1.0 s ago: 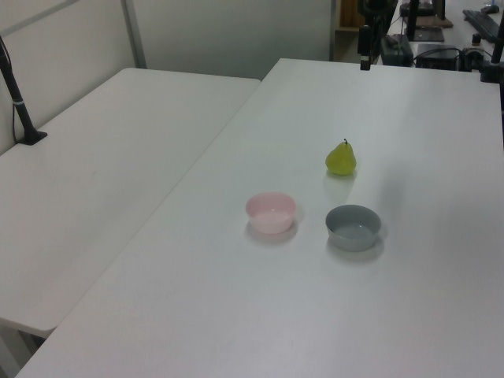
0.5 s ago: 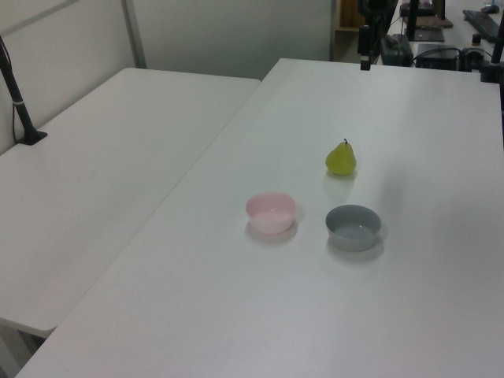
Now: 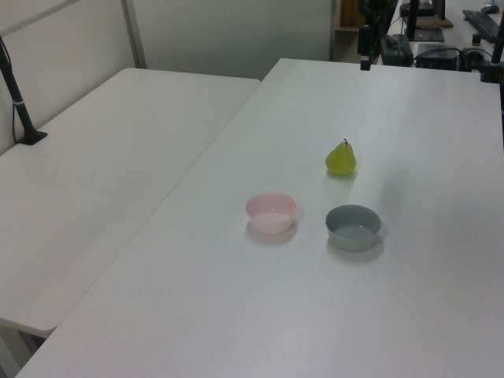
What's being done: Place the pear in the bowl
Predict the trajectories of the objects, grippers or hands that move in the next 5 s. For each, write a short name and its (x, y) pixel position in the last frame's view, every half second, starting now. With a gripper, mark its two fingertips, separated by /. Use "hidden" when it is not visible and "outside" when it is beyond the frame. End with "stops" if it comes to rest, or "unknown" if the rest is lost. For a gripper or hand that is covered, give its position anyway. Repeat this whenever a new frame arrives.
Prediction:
green pear: (341, 160) (341, 160) (341, 160) (341, 160) (341, 160) (342, 160) (341, 138) (343, 109) (325, 118) (284, 162) (277, 186)
gripper: (375, 56)/(365, 70) (375, 67)/(367, 81) (363, 102)/(357, 118) (351, 134)/(346, 152) (346, 150)/(343, 169) (346, 155)/(344, 169) (344, 142)/(341, 157) (350, 101)/(346, 115) (332, 113)/(328, 126) (290, 161)/(280, 175) (284, 181)/(274, 196)

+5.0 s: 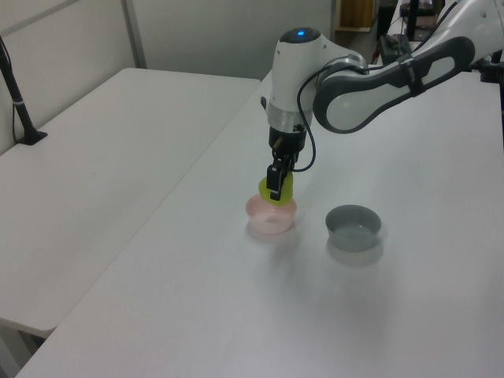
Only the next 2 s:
green pear: (276, 187) (277, 198) (274, 206) stops
gripper: (285, 182)/(275, 198) (285, 193)/(276, 209) (285, 189)/(271, 211) (292, 149)/(277, 168) (340, 88)/(326, 103)

